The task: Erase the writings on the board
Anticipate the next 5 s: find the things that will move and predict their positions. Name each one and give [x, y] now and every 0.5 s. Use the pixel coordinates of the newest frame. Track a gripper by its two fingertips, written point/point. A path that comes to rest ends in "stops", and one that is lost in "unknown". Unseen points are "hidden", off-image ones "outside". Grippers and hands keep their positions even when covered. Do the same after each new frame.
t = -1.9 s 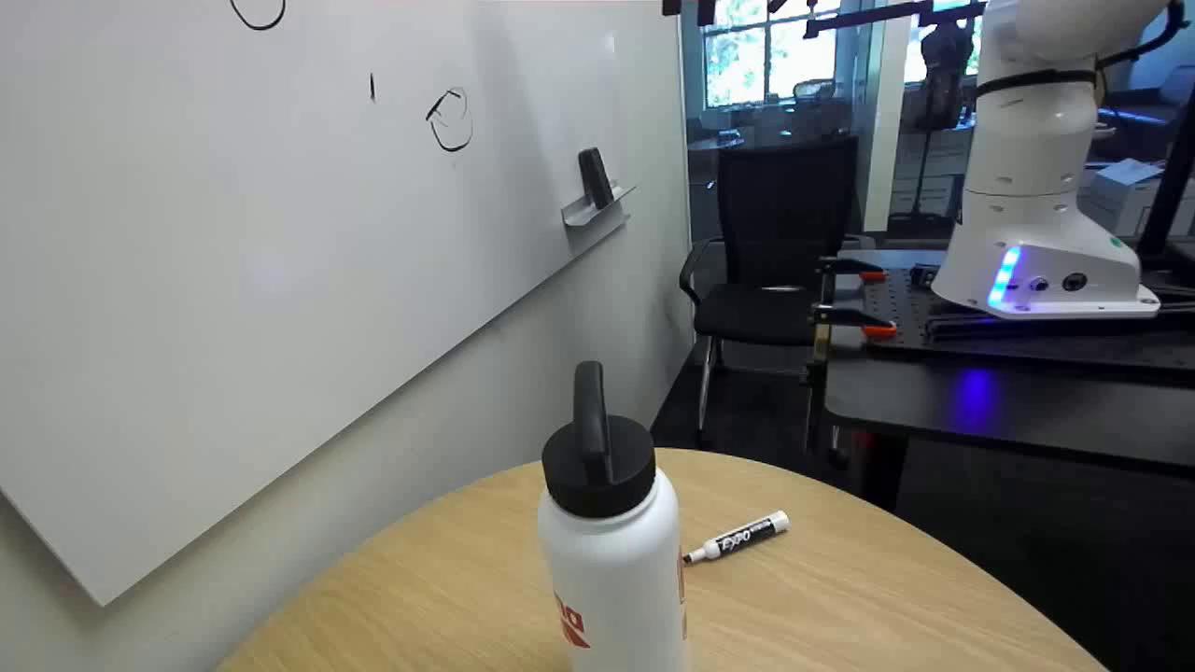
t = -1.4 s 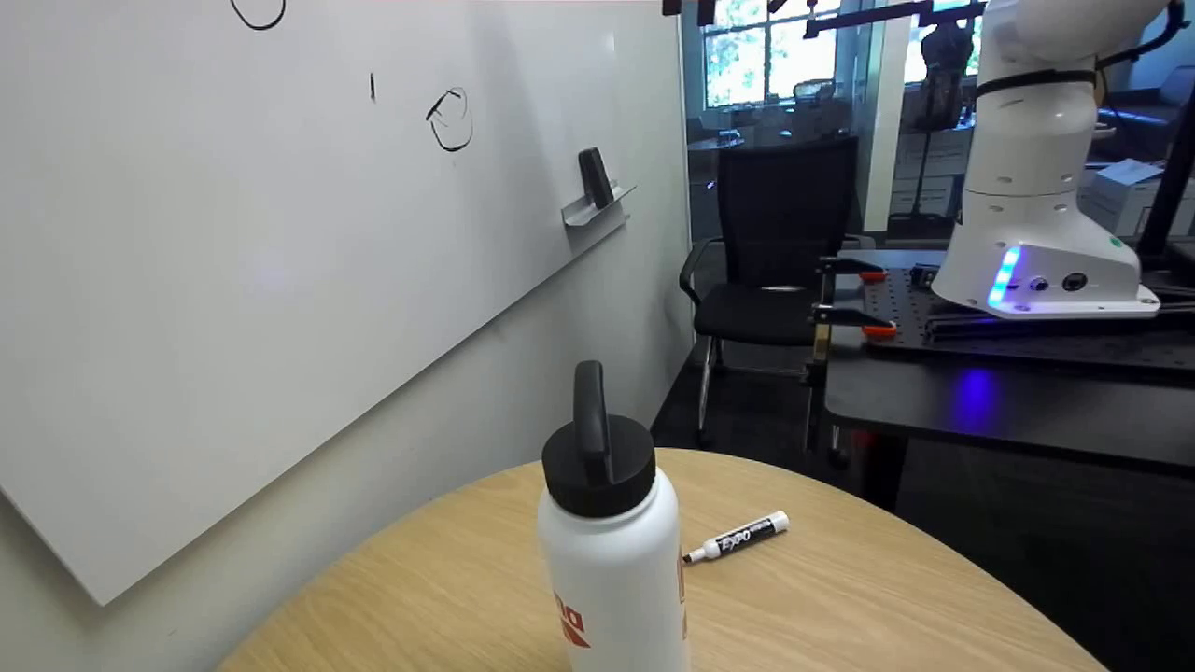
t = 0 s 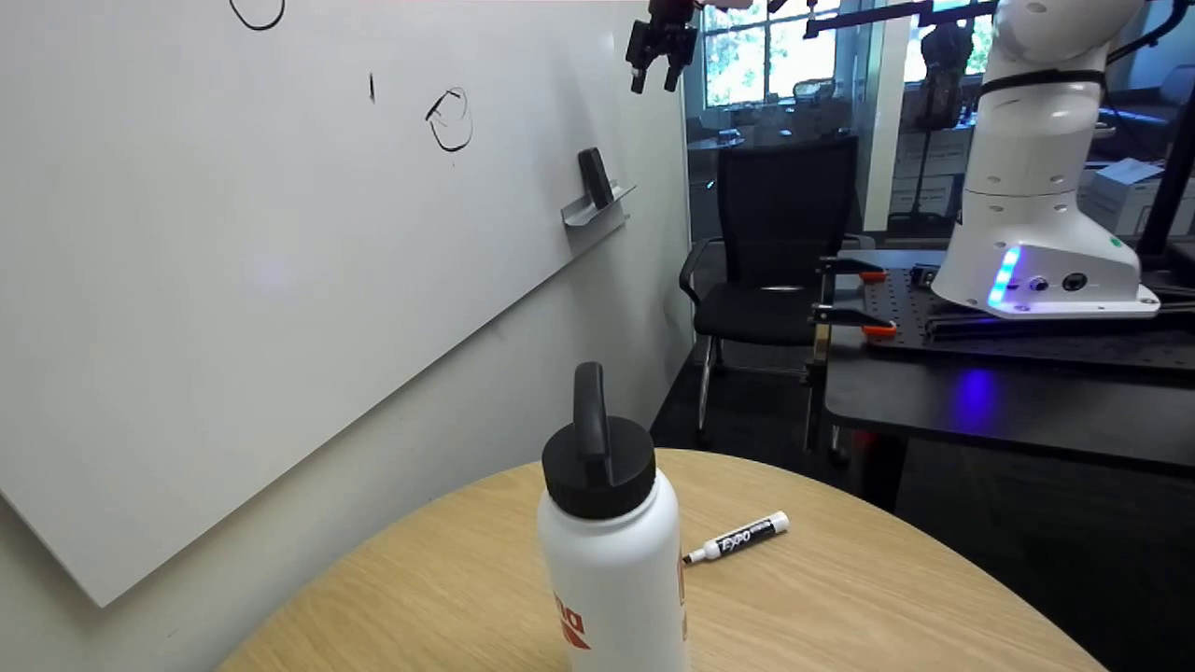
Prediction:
gripper: [666, 90]/[637, 92] [653, 89]/[625, 91] [642, 128]/[619, 137] [641, 144]/[620, 154] [630, 146]/[610, 157] [633, 155]/[615, 169] [626, 162]/[610, 174] [625, 169]/[611, 180] [620, 170]/[607, 180] [612, 174]/[599, 184] [613, 175]/[598, 186]

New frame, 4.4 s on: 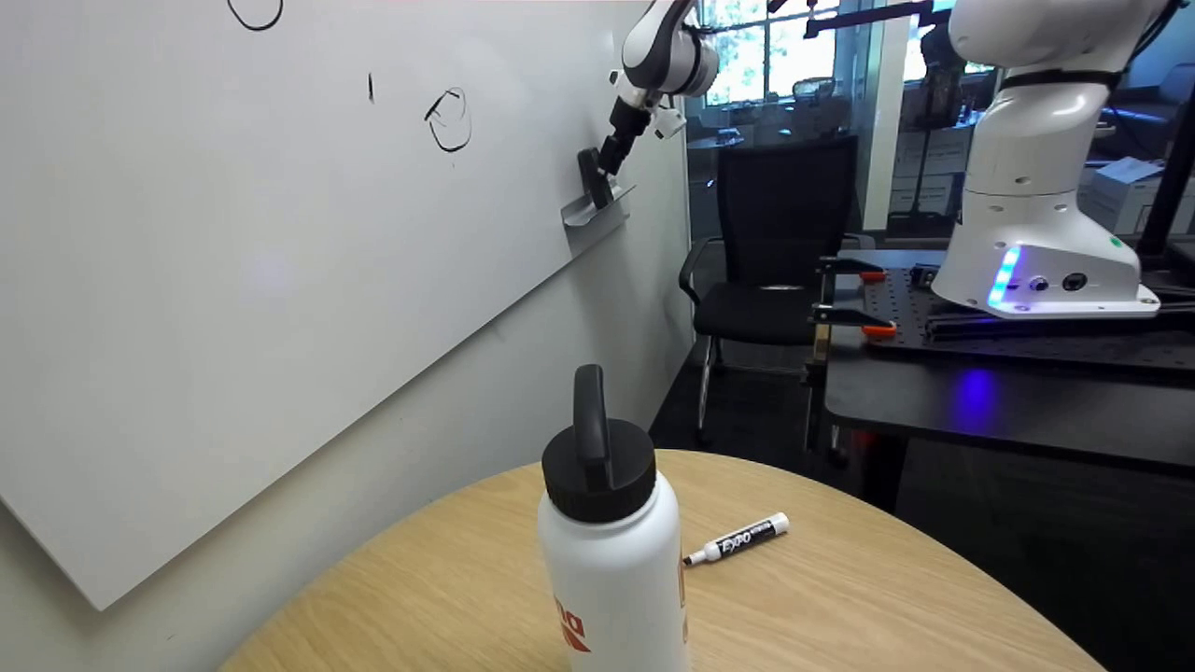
black whiteboard eraser: [596, 177] [596, 177] [596, 177] [596, 177] [596, 175] [603, 139] [604, 124] [608, 114] [616, 107] [608, 101] [573, 92]
gripper: [612, 173]/[600, 183] [613, 175]/[599, 186] [609, 171]/[594, 182] [604, 174]/[594, 182] [603, 172]/[595, 179] [609, 137]/[601, 144] [610, 109]/[603, 119] [610, 112]/[603, 122] [651, 105]/[641, 114] [610, 94]/[601, 103] [574, 85]/[568, 96]

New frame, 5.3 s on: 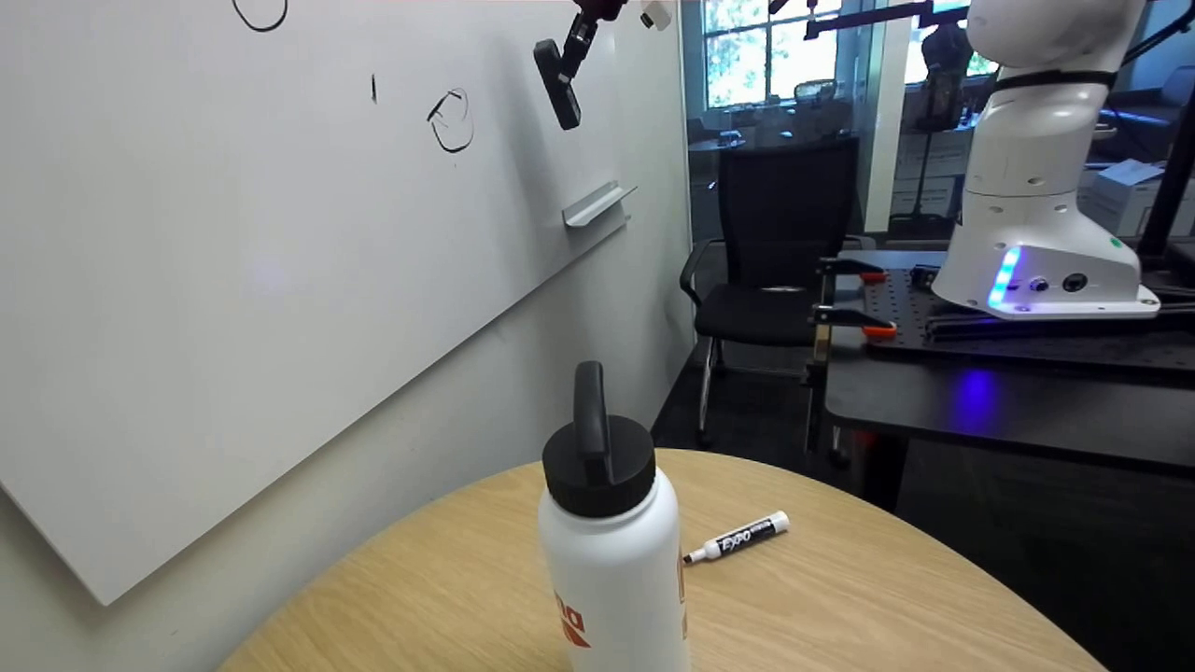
black whiteboard eraser: [556, 84] [549, 80] [537, 70] [518, 55] [506, 66] [491, 79] [472, 88] [466, 89] [441, 97] [415, 109] [415, 112]
gripper: [561, 79]/[556, 91] [562, 82]/[557, 94] [543, 66]/[537, 79] [524, 48]/[515, 62] [520, 63]/[508, 75] [500, 74]/[484, 85] [483, 85]/[466, 95] [479, 86]/[462, 96] [452, 95]/[434, 105] [418, 105]/[401, 115] [402, 102]/[385, 114]

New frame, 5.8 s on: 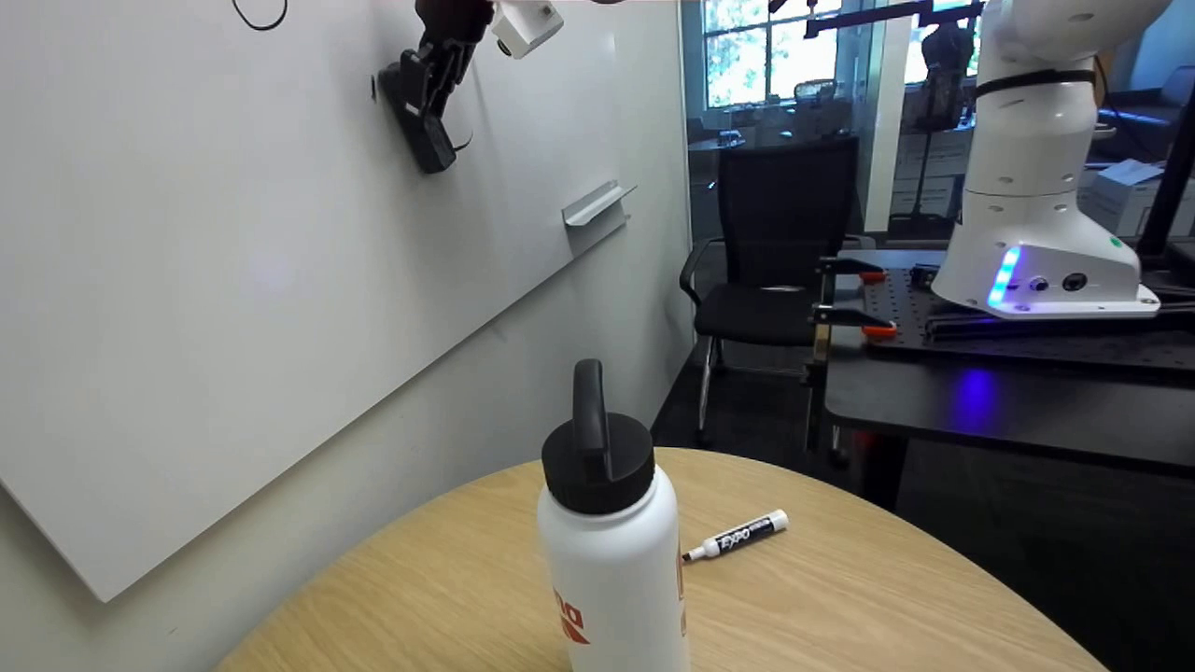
black whiteboard eraser: [416, 118] [447, 116] [470, 112] [495, 128] [525, 188] [551, 238] [563, 297] [566, 384] [574, 438] [582, 492] [586, 525]
gripper: [430, 115]/[412, 128] [458, 116]/[439, 128] [486, 109]/[467, 120] [495, 117]/[479, 126] [530, 196]/[526, 207] [547, 224]/[550, 236] [571, 286]/[576, 303] [562, 392]/[567, 414] [572, 443]/[575, 469] [575, 468]/[578, 497] [573, 463]/[578, 510]

